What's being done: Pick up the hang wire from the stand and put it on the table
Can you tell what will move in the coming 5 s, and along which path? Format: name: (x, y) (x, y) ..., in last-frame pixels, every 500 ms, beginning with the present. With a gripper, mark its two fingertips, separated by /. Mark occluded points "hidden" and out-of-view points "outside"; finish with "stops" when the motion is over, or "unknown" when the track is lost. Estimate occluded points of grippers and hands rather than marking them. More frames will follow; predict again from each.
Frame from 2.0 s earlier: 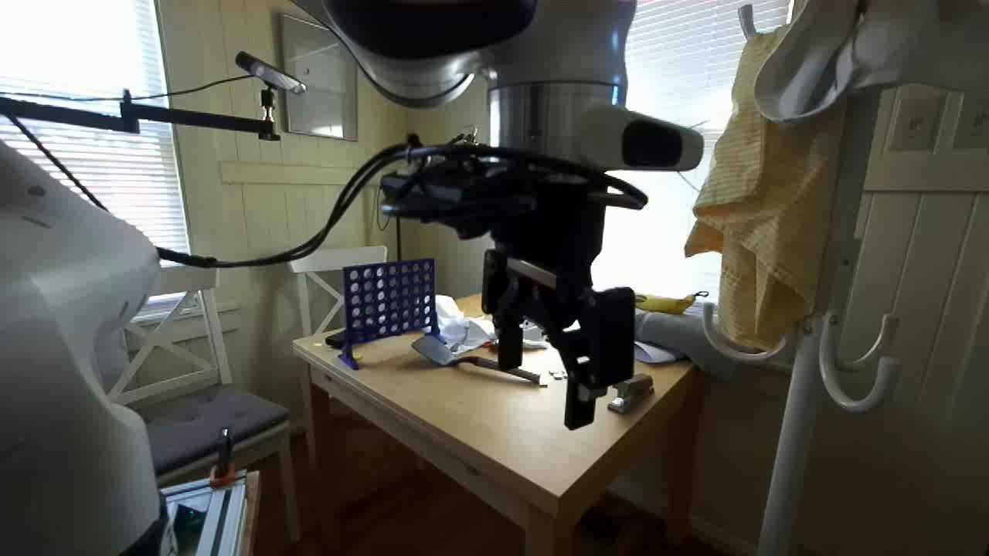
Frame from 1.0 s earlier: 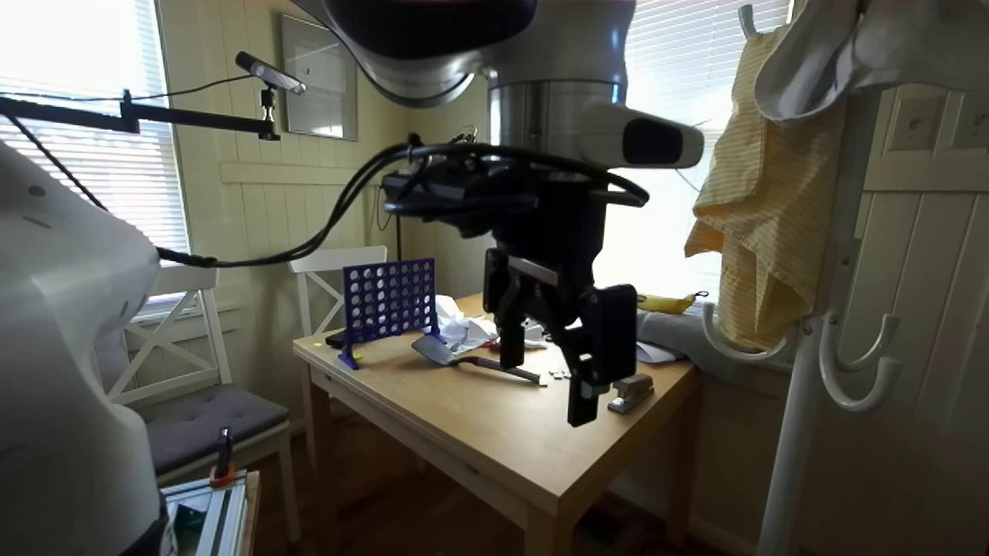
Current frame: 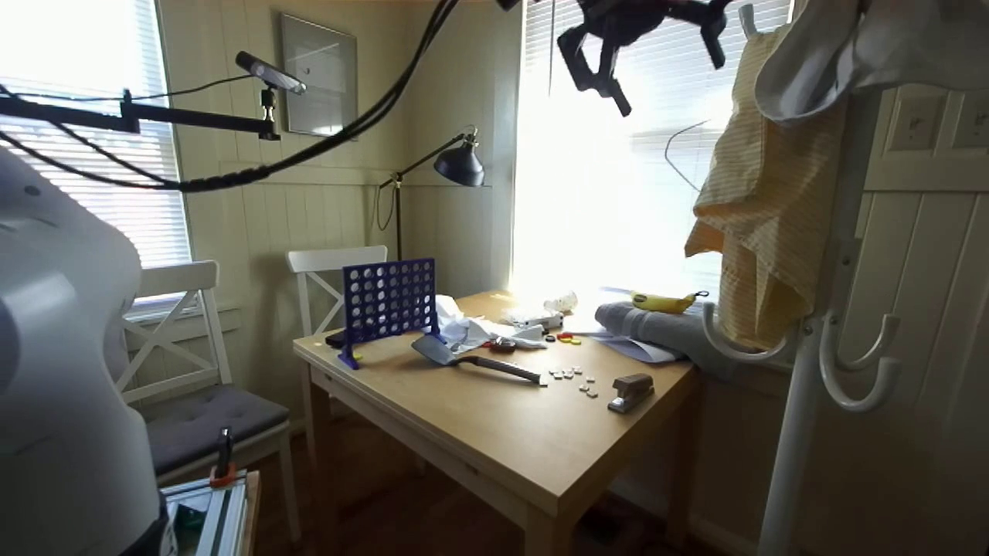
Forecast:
thin wire hanger: (723, 167) (723, 167) (723, 167) (723, 167) (722, 167) (713, 154) (705, 141) (680, 154) (580, 256) (516, 308) (522, 316)
gripper: (720, 67)/(633, 114) (764, 33)/(680, 72) (733, 104)/(666, 119) (698, 157)/(673, 157) (675, 162)/(673, 162) (675, 138)/(673, 139) (696, 82)/(694, 83) (646, 141)/(644, 142) (569, 256)/(567, 256) (504, 306)/(503, 305) (525, 303)/(523, 303)

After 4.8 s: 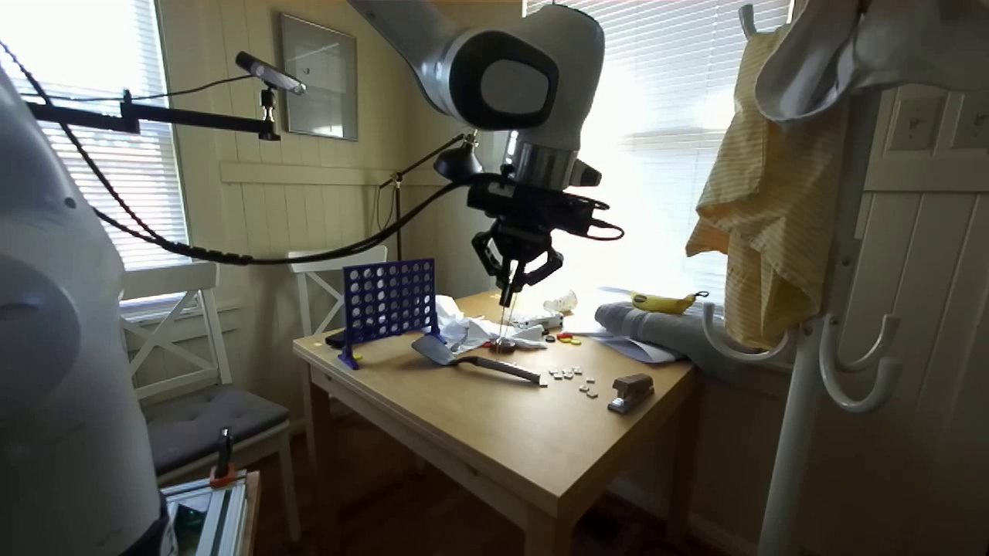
thin wire hanger: (507, 315) (544, 316) (577, 326) (584, 325) (581, 336) (578, 352) (577, 360) (578, 364) stops
gripper: (507, 305)/(505, 305) (545, 304)/(544, 303) (569, 322)/(567, 321) (570, 309)/(569, 309) (557, 332)/(556, 331) (550, 362)/(548, 362) (554, 356)/(553, 355) (549, 370)/(538, 362) (564, 378)/(535, 357) (559, 357)/(524, 341) (580, 341)/(545, 328)

